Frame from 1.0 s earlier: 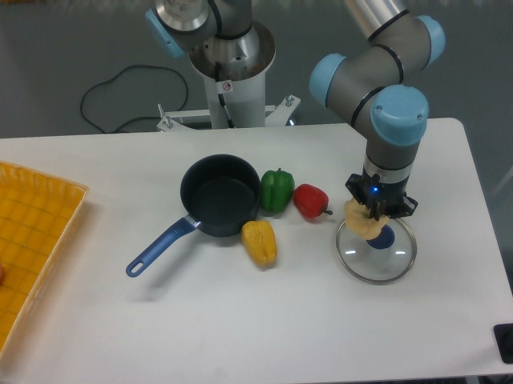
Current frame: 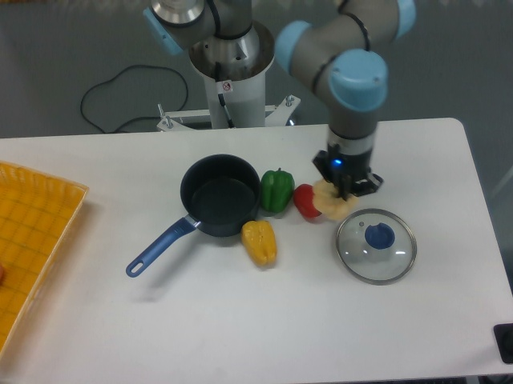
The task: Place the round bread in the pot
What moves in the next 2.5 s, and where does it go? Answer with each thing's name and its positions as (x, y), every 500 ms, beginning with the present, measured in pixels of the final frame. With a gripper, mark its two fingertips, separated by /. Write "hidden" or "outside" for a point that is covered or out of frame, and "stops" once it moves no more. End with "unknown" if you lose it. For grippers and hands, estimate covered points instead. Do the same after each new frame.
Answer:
round bread: (334, 200) (269, 197) (225, 189) (219, 187) (213, 202) (211, 203)
gripper: (345, 195)/(345, 195) (278, 196)/(278, 196) (233, 183)/(233, 183) (235, 183)/(225, 176) (242, 190)/(219, 174) (263, 199)/(232, 181)

